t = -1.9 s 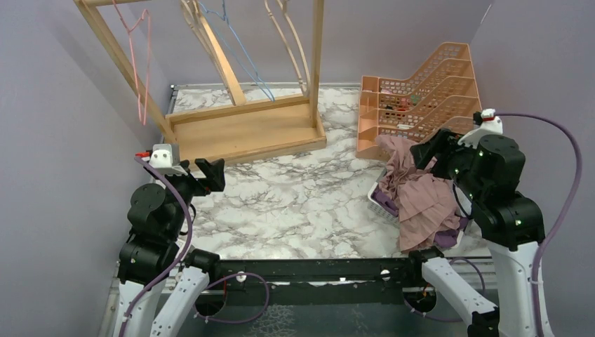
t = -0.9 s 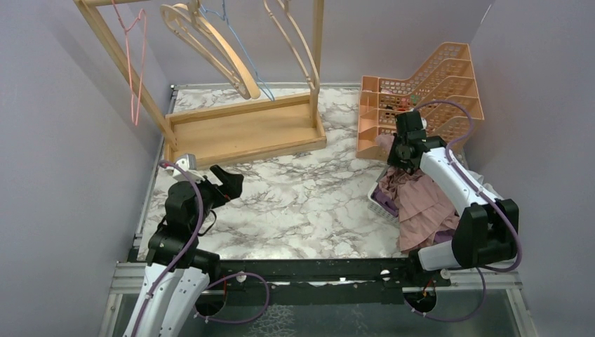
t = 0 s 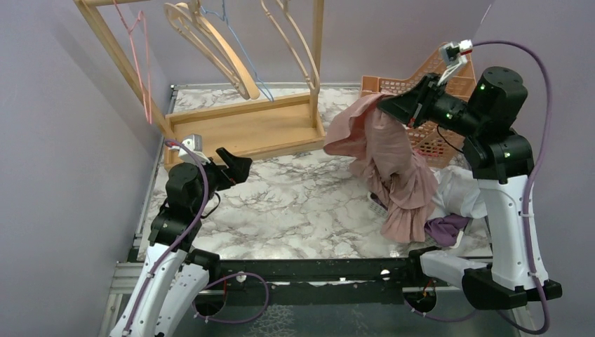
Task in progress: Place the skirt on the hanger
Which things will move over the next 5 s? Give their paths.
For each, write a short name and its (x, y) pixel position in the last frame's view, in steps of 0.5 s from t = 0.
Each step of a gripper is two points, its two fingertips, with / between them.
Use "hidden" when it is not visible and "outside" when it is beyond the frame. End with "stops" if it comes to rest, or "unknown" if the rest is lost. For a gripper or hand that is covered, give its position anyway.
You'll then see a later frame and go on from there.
pink ruffled skirt: (387, 163) (373, 184) (351, 198) (349, 200) (349, 200) (349, 200) (349, 200) (350, 200) (347, 196) (305, 167) (301, 201)
robot's left gripper: (228, 165)/(250, 159) (231, 168)/(252, 160) (255, 185)/(271, 177) (296, 202)/(311, 197) (316, 198)/(321, 197) (312, 200)/(314, 200) (315, 200)/(315, 200) (302, 198)/(302, 198) (291, 183)/(291, 183) (247, 135)/(247, 135) (256, 188)/(256, 188)
robot's right gripper: (378, 103)/(378, 103) (331, 199)/(339, 197) (342, 153)/(361, 153) (350, 162)/(369, 161) (355, 171)/(366, 171) (355, 171)/(363, 171) (346, 165)/(363, 166) (344, 165)/(358, 165) (356, 149)/(356, 149) (343, 121)/(343, 121) (338, 180)/(340, 180)

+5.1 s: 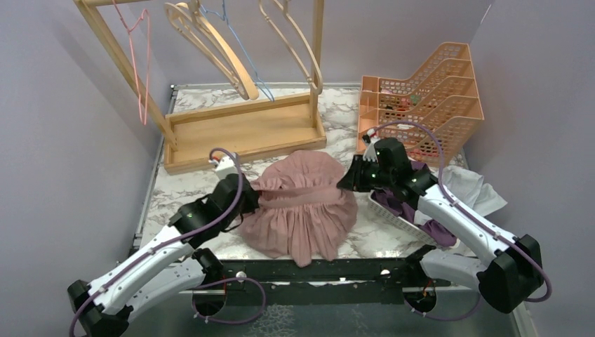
robot's left gripper: (257, 193)/(257, 193) (264, 210)/(269, 209) (268, 202)/(271, 202) (264, 204)/(269, 202) (257, 202)/(266, 199) (259, 191)/(259, 191) (247, 153)/(247, 153) (253, 200)/(253, 200) (252, 195)/(257, 193) (241, 170)/(254, 168) (216, 88)/(246, 89)
robot's right gripper: (338, 183)/(341, 184) (335, 181)/(350, 182) (324, 215)/(340, 211) (333, 212)/(344, 214) (332, 212)/(344, 215) (339, 208)/(339, 208) (334, 159)/(334, 159) (329, 199)/(335, 199) (316, 190)/(334, 190) (306, 177)/(322, 173) (295, 158)/(310, 153)

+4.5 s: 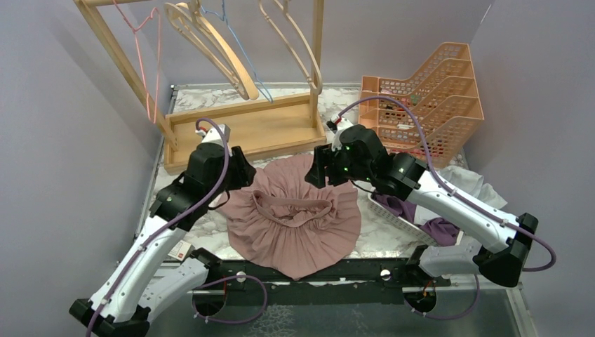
blue wire hanger: (237, 47) (236, 46) (235, 45) (235, 38) (250, 33) (273, 61) (297, 125) (304, 169) (304, 176) (306, 167) (312, 168)
robot's left gripper: (241, 171)/(254, 169) (216, 88)/(246, 89) (215, 73)/(245, 72) (219, 77)/(247, 76) (196, 63)/(225, 56) (208, 77)/(243, 75) (221, 109)/(254, 124) (256, 139)/(274, 163) (272, 161)/(273, 163) (273, 158)/(273, 158) (274, 157)/(274, 157)
robot's right gripper: (306, 177)/(322, 173) (296, 159)/(311, 154) (266, 100)/(280, 95) (261, 93)/(263, 92) (270, 76)/(270, 76) (306, 119)/(306, 119) (352, 184)/(352, 184) (365, 206)/(365, 206) (365, 212)/(365, 212) (347, 204)/(357, 179) (295, 155)/(311, 141)

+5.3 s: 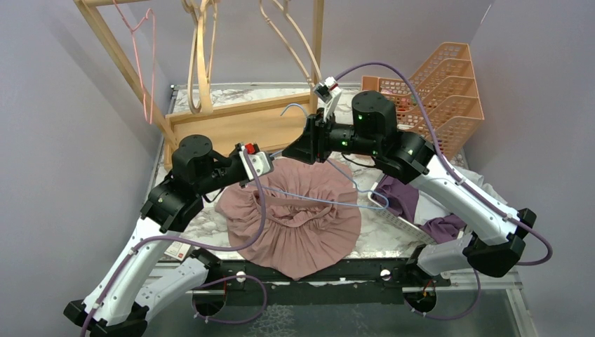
blue wire hanger: (315, 171) (317, 176) (331, 190) (338, 201) (331, 204) (320, 201) (312, 199) (308, 196) stops
robot's left gripper: (274, 157)/(274, 157) (272, 151)/(276, 160) (244, 161)/(266, 167) (245, 200)/(261, 197) (254, 199)/(257, 198) (266, 192)/(266, 192) (285, 196)/(285, 196) (261, 169)/(283, 184) (245, 164)/(260, 186) (262, 178)/(264, 183) (269, 183)/(270, 185)
robot's right gripper: (283, 153)/(287, 149) (294, 154)/(294, 154) (331, 174)/(331, 174) (326, 197)/(326, 197) (317, 200)/(317, 200) (305, 191)/(305, 191) (295, 191)/(295, 191) (292, 186)/(292, 186) stops

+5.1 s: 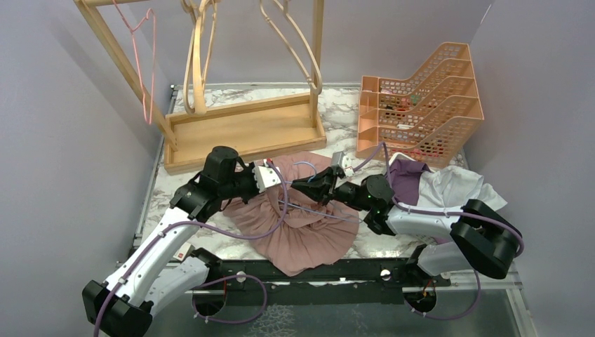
pink ruffled skirt: (294, 212) (294, 212) (293, 213) (293, 214) (291, 210) (289, 208) (289, 206) (291, 198) (294, 194) (294, 196) (299, 197)
blue wire hanger: (306, 194) (301, 197) (297, 194) (292, 190) (286, 177) (284, 172) (282, 172) (282, 175) (285, 175) (286, 173) (293, 172)
robot's left gripper: (271, 183)/(272, 186) (285, 188)/(286, 191) (287, 193)/(288, 195) (284, 191)/(284, 191) (274, 175)/(274, 175) (273, 171)/(273, 171) (272, 172)/(272, 172) (264, 180)/(264, 180) (262, 180)/(262, 180) (266, 178)/(266, 178) (272, 177)/(272, 177)
robot's right gripper: (291, 183)/(291, 183) (285, 189)/(285, 189) (287, 193)/(287, 193) (293, 195)/(297, 179) (318, 177)/(326, 171) (315, 200)/(321, 201) (314, 204)/(314, 204) (346, 173)/(346, 173) (353, 167)/(353, 167) (334, 170)/(334, 170) (323, 167)/(323, 167)

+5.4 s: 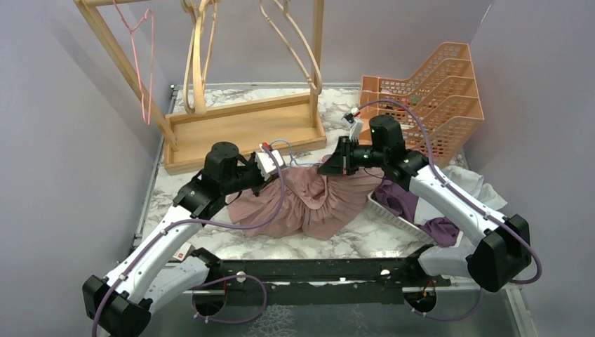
pink ruffled skirt: (303, 198) (306, 200) (306, 200) (308, 200) (309, 197) (306, 191) (302, 192) (297, 200) (299, 202) (323, 175) (346, 149)
blue wire hanger: (297, 171) (298, 178) (298, 179) (303, 174) (306, 166) (305, 157) (303, 156) (301, 166) (304, 167) (329, 140) (352, 115)
robot's left gripper: (282, 173)/(282, 173) (286, 181)/(286, 181) (286, 182)/(286, 182) (279, 175)/(280, 177) (250, 162)/(260, 176) (256, 131)/(272, 153) (289, 148)/(294, 163) (291, 166)/(291, 166) (287, 161)/(289, 168) (258, 107)/(275, 123) (274, 68)/(291, 74)
robot's right gripper: (318, 171)/(318, 171) (322, 167)/(326, 162) (309, 181)/(309, 170) (312, 172)/(312, 172) (319, 158)/(319, 158) (313, 146)/(313, 146) (313, 156)/(313, 156) (323, 183)/(322, 167) (330, 177)/(330, 177) (345, 163)/(345, 163) (362, 134)/(362, 134)

